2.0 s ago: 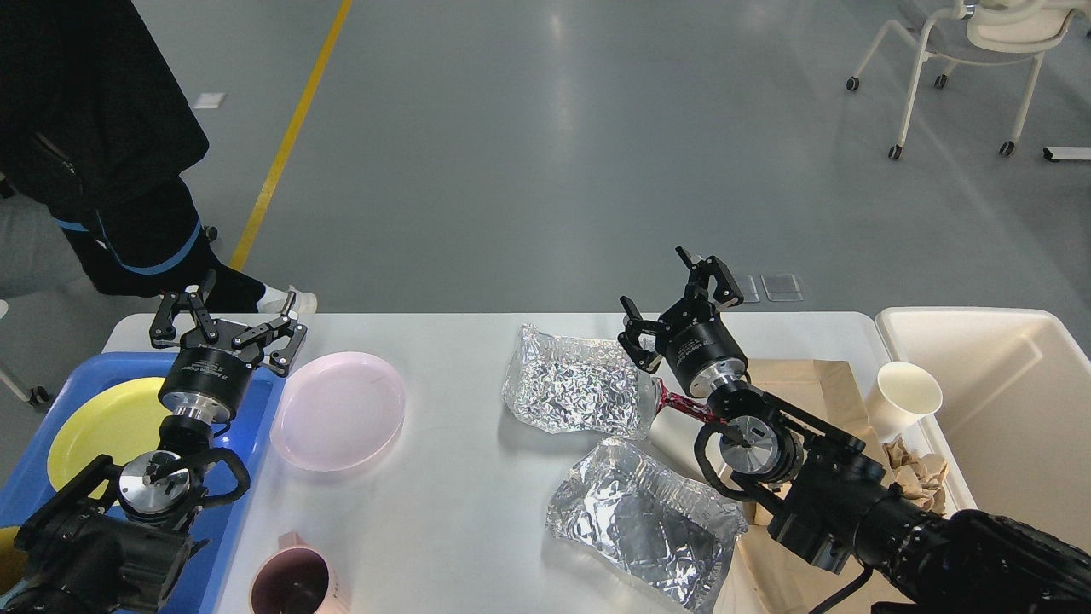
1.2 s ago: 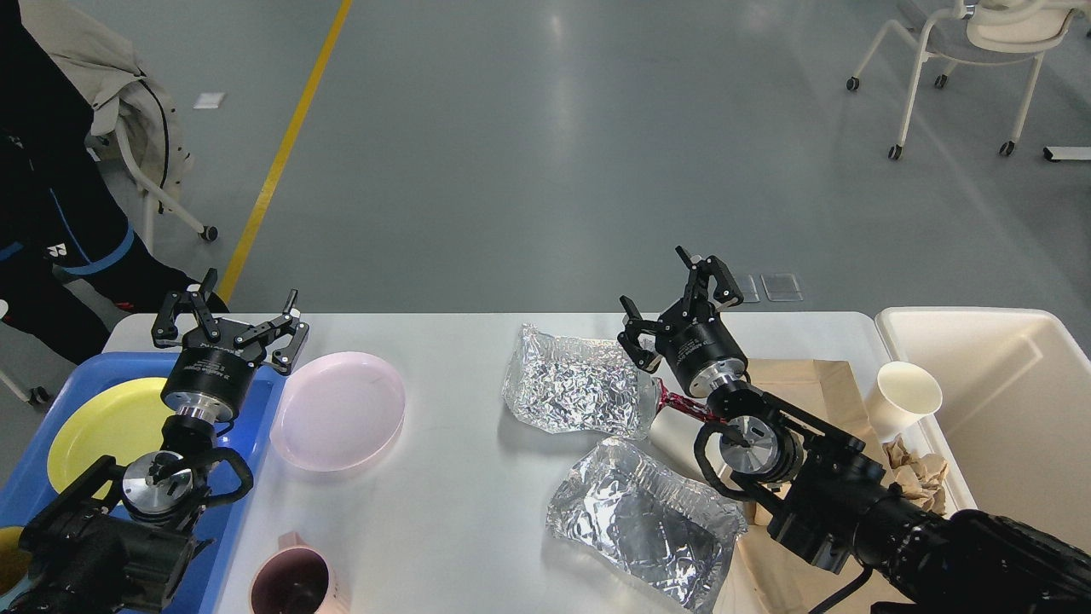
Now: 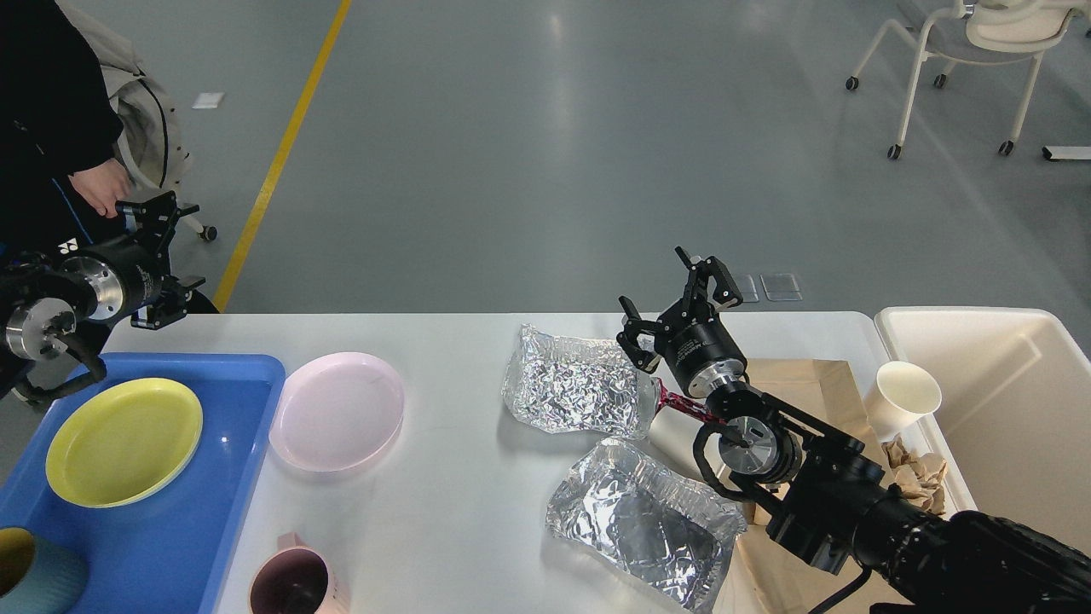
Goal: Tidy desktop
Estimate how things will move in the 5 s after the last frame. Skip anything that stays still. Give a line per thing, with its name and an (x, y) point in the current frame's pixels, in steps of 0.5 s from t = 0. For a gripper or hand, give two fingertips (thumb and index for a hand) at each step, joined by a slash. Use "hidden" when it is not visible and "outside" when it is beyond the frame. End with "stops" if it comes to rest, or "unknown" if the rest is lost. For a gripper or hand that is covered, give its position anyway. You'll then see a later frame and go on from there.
pink plate: (338, 413) (332, 414) (332, 414) (339, 416) (370, 403) stops
human hand: (128, 194)/(114, 217) outside (215, 251)/(227, 268) (305, 357)/(330, 370) outside outside outside outside outside outside outside
robot's left gripper: (187, 211)/(186, 276) (317, 200)/(264, 241) (479, 243)/(407, 252) (434, 357)/(350, 350) (339, 489)/(246, 478) (285, 540)/(199, 525) (268, 584)/(185, 571) (277, 608)/(198, 600) (273, 599)/(214, 595) (254, 611)/(239, 610) outside

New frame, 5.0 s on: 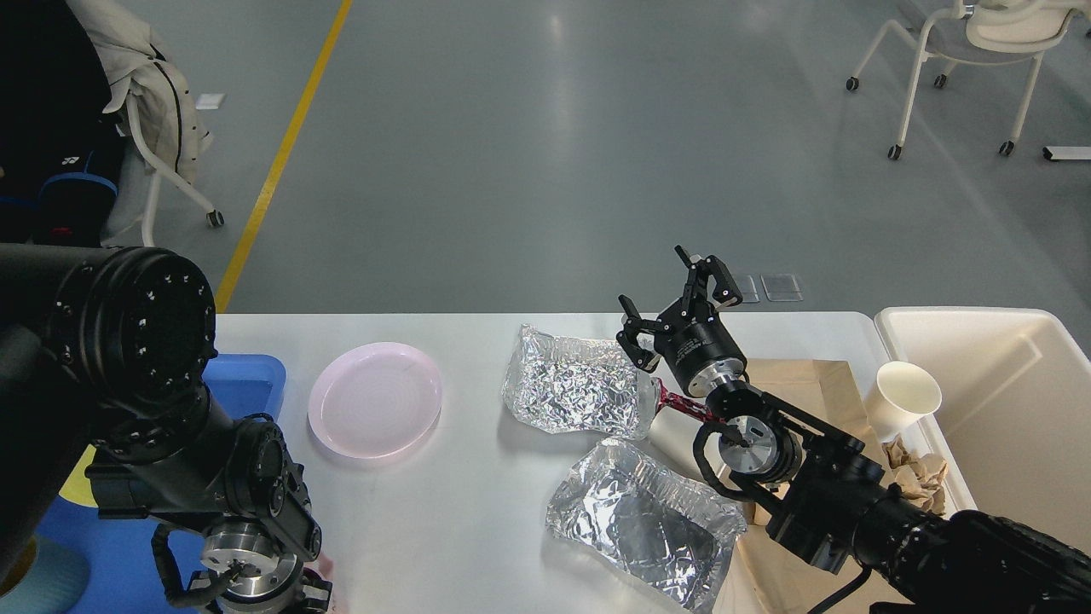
pink mug: (286, 587) (281, 577) (219, 457) (175, 350) (146, 442) (124, 542) (111, 583) stops
robot's left gripper: outside (235, 598)/(235, 598) (170, 468)/(170, 468) (123, 332)/(123, 332) (92, 455)/(92, 455) (43, 555)/(43, 555) (85, 578)/(85, 578) (99, 562)/(58, 578) (85, 538)/outside (171, 360)/(89, 411) (240, 202)/(199, 268)

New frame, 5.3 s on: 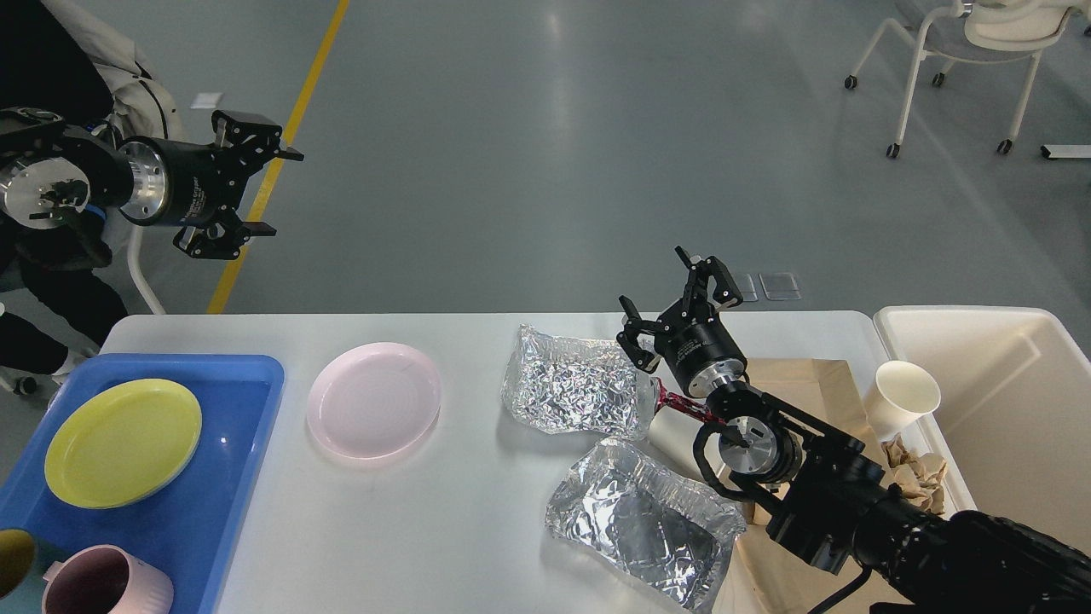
robot's left gripper: (292, 160)/(266, 226) (322, 212)/(261, 251) (354, 291)/(279, 311) (346, 326)/(269, 342) (345, 334)/(268, 349) (347, 341)/(271, 357) (347, 342)/(271, 358) (347, 345)/(270, 361) (348, 361)/(270, 377) (361, 407)/(285, 423) (406, 425)/(338, 446)

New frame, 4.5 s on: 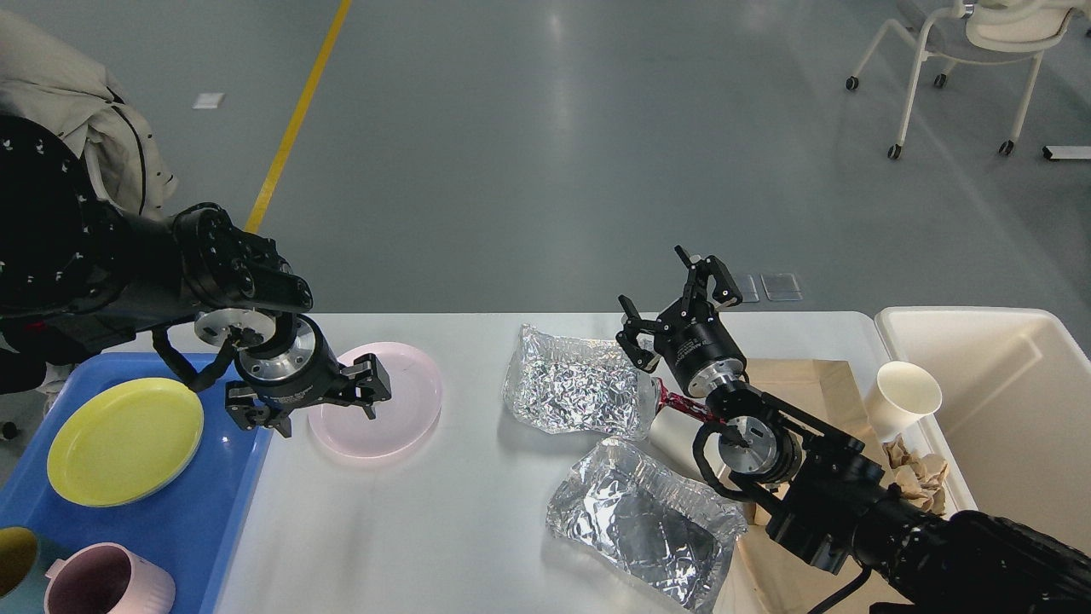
pink plate: (375, 401) (375, 401) (375, 401) (375, 401) (375, 401) (375, 401) (374, 403) (376, 399) (370, 382) (361, 363) (294, 354)
robot's left gripper: (362, 410)/(287, 427) (407, 424)/(340, 445) (375, 425)/(313, 454) (335, 415)/(281, 457) (324, 413)/(281, 448) (320, 433)/(296, 453) (317, 445)/(309, 452) (320, 441)/(320, 441) (316, 433)/(316, 433) (273, 369)/(273, 369) (226, 315)/(226, 315)

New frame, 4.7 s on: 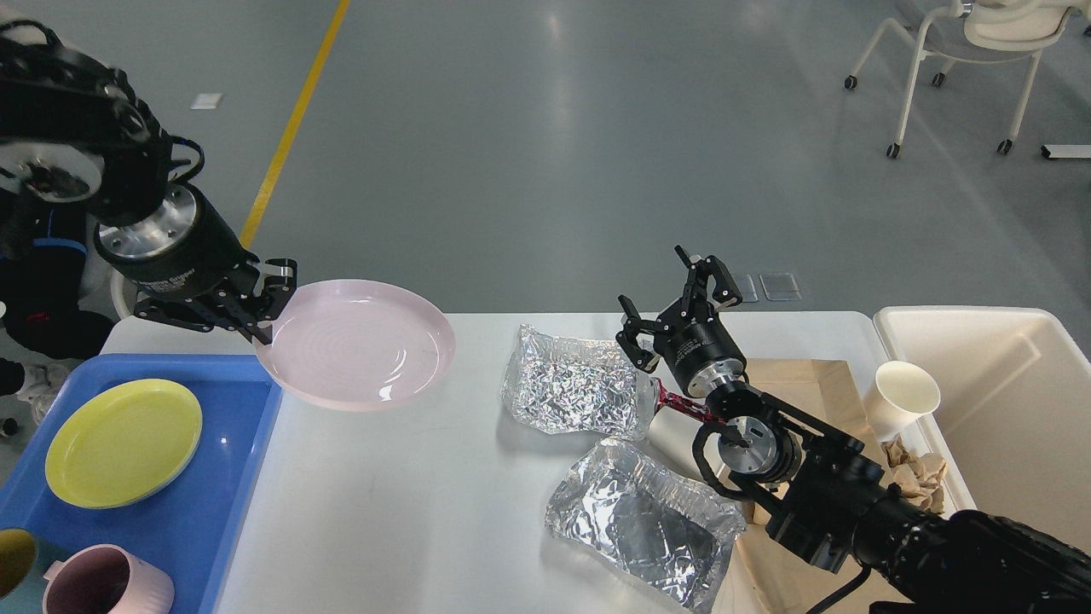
pink plate: (355, 345) (249, 361) (148, 379) (100, 405) (116, 423) (131, 435) stops
robot's left gripper: (256, 330)/(256, 330) (183, 336)/(183, 336) (45, 411)/(45, 411) (14, 448)/(14, 448) (52, 449)/(10, 481) (72, 444)/(4, 498) (78, 383)/(23, 443) (78, 138)/(101, 215) (276, 41)/(321, 115) (257, 119)/(307, 180) (160, 158)/(233, 197)

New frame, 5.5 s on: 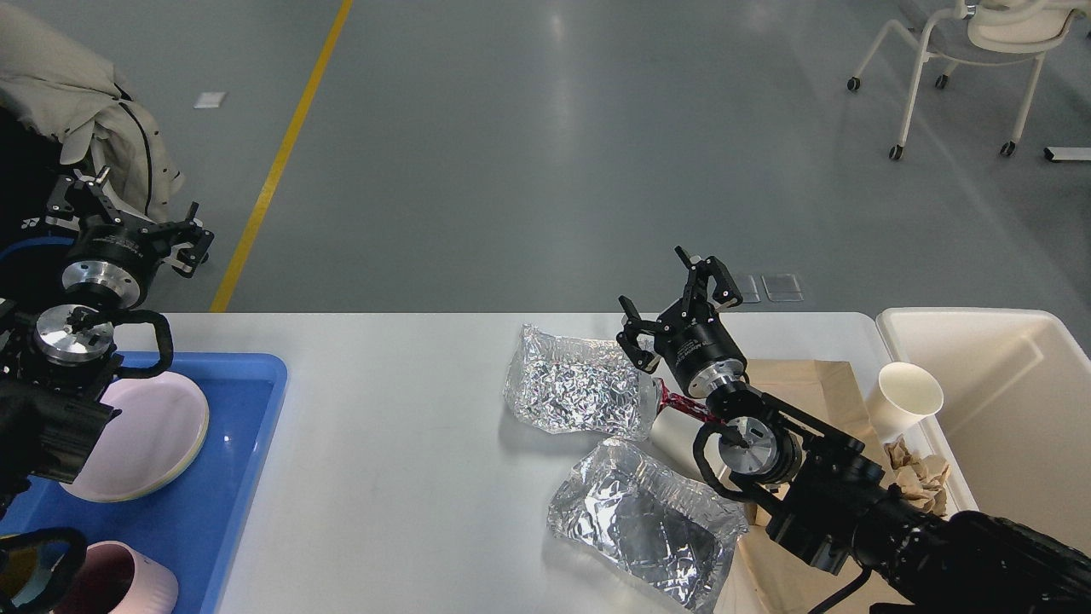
robot's left gripper: (110, 174)/(189, 207) (136, 233)/(206, 268) (130, 252)/(205, 283) stops
robot's right gripper: (678, 245)/(628, 290) (678, 245)/(628, 290) (678, 245)/(628, 290) (678, 245)/(628, 290) (678, 245)/(628, 290) (681, 239)/(631, 284) outside/(733, 59) outside/(748, 46) outside/(764, 13) (729, 132)/(778, 163) (741, 219)/(805, 236)

